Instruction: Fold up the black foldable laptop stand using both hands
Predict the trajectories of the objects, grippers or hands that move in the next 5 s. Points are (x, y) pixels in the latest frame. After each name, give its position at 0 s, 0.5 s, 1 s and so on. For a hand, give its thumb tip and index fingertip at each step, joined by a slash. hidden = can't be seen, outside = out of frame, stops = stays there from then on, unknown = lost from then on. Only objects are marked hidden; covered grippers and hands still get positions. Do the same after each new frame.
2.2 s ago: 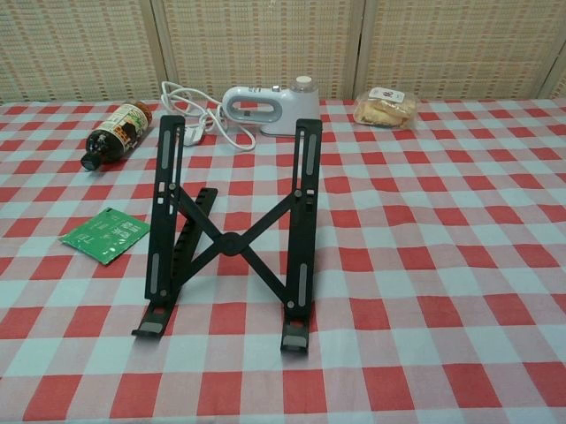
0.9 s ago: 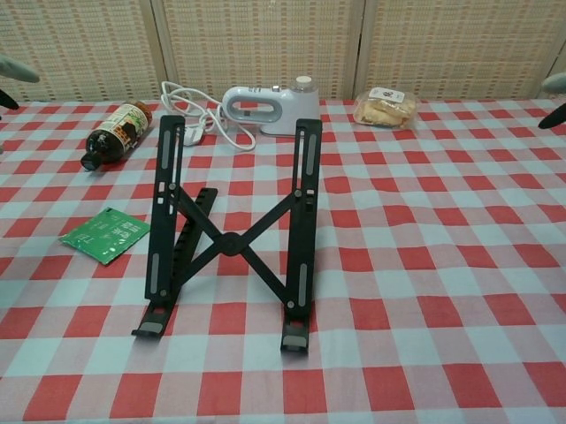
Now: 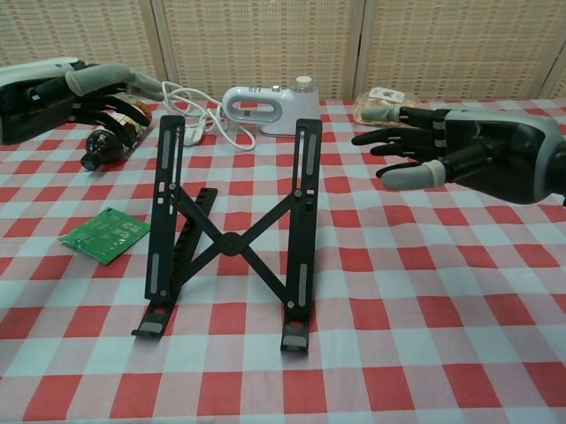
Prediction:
black foldable laptop stand: (232, 235) (232, 235) (230, 234) (225, 233) (213, 245) (208, 252) (205, 259) (207, 262) stops
left robot hand: (129, 72)/(164, 96) (164, 83)/(195, 123) (172, 86)/(203, 143) (145, 71)/(184, 143) (75, 74)/(144, 161) (60, 86)/(138, 175) (70, 96)/(143, 180) (82, 108)/(149, 182) (95, 170)/(149, 188) (114, 247)/(163, 226) (133, 302)/(172, 262)
right robot hand: (381, 180)/(361, 114) (340, 179)/(329, 127) (312, 177)/(293, 135) (298, 189)/(263, 141) (298, 213)/(246, 146) (289, 266)/(236, 188) (289, 294)/(239, 222) (296, 294)/(248, 234) (312, 262)/(257, 202) (333, 192)/(275, 141) (344, 148)/(285, 104)

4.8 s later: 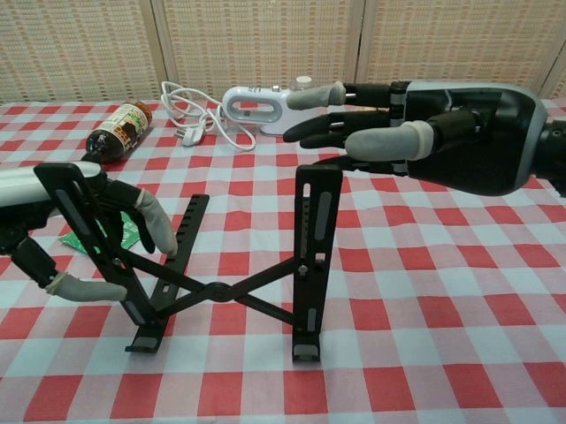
left robot hand: (126, 292)/(172, 254) (137, 306)/(170, 269) (136, 303)/(163, 276) (136, 303)/(158, 282) (134, 302)/(146, 288) (129, 300)/(140, 285) (127, 299)/(136, 281) (124, 299)/(135, 281) (123, 301)/(134, 282) stops
right robot hand: (346, 145)/(287, 102) (343, 155)/(284, 110) (342, 169)/(283, 123) (343, 177)/(283, 130) (344, 183)/(284, 135) (345, 186)/(284, 137) (346, 188)/(284, 138) (345, 231)/(281, 166) (344, 289)/(307, 236) (326, 308)/(309, 259) (319, 299)/(308, 262)

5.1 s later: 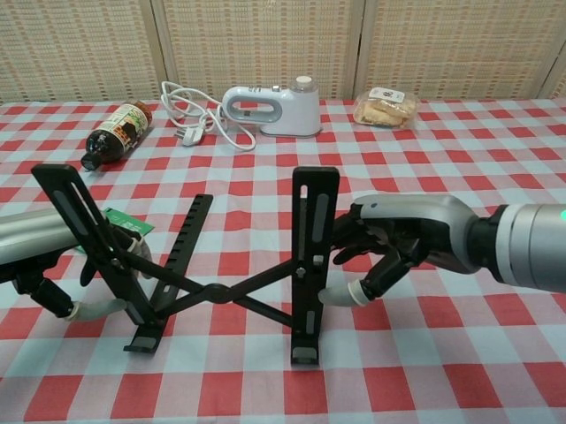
black foldable laptop stand: (208, 263) (209, 261) (213, 257) (225, 251) (243, 244) (249, 263) (250, 273) stops
left robot hand: (126, 304)/(139, 280) (127, 303)/(144, 280) (123, 297)/(159, 250) (116, 264)/(168, 183) (104, 209)/(146, 138) (111, 187)/(165, 116) (139, 204)/(198, 138) (158, 227)/(222, 164) (166, 238)/(228, 179) (170, 240)/(229, 179) (171, 241)/(230, 180)
right robot hand: (318, 296)/(309, 262) (316, 293)/(308, 257) (310, 277)/(296, 217) (312, 219)/(303, 135) (340, 125)/(356, 52) (351, 124)/(350, 37) (360, 190)/(304, 84) (367, 241)/(280, 137) (365, 264)/(276, 173) (355, 277)/(270, 195) (338, 278)/(256, 202)

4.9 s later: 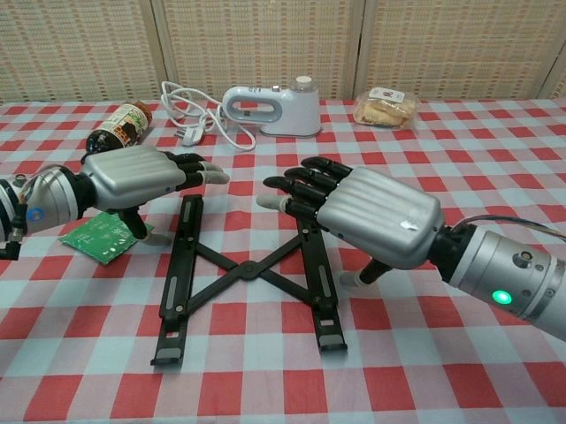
black foldable laptop stand: (250, 273) (249, 273) (245, 271) (241, 269) (239, 269) (239, 276) stops
left robot hand: (171, 240)/(230, 179) (172, 243)/(230, 181) (172, 244)/(232, 183) (175, 246)/(238, 183) (187, 243)/(246, 179) (182, 232)/(236, 167) (151, 213)/(203, 144) (129, 204)/(179, 133) (118, 203)/(163, 131) (113, 204)/(156, 130) (111, 204)/(152, 130)
right robot hand: (340, 278)/(256, 201) (333, 279)/(251, 205) (328, 279)/(242, 201) (313, 275)/(229, 193) (293, 264)/(211, 174) (284, 266)/(196, 177) (293, 275)/(181, 207) (303, 293)/(175, 262) (301, 295)/(178, 285) (297, 296)/(178, 296) (284, 297)/(177, 300)

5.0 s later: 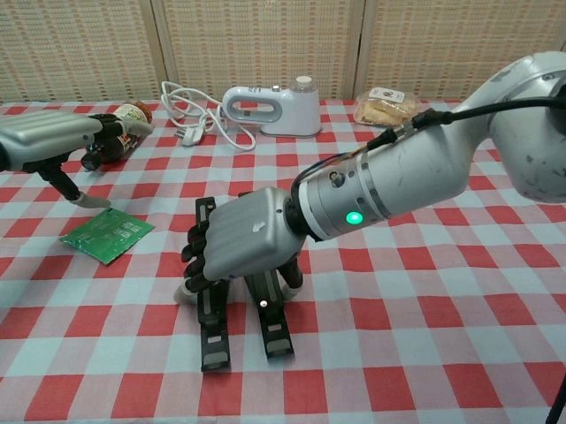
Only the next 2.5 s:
left robot hand: (111, 204)/(152, 130) (111, 205)/(153, 131) (114, 204)/(156, 130) (98, 185)/(134, 109) (20, 170)/(42, 79) outside
right robot hand: (284, 297)/(177, 300) (267, 296)/(198, 297) (259, 290)/(195, 291) (286, 244)/(171, 185) (449, 139)/(390, 52) outside

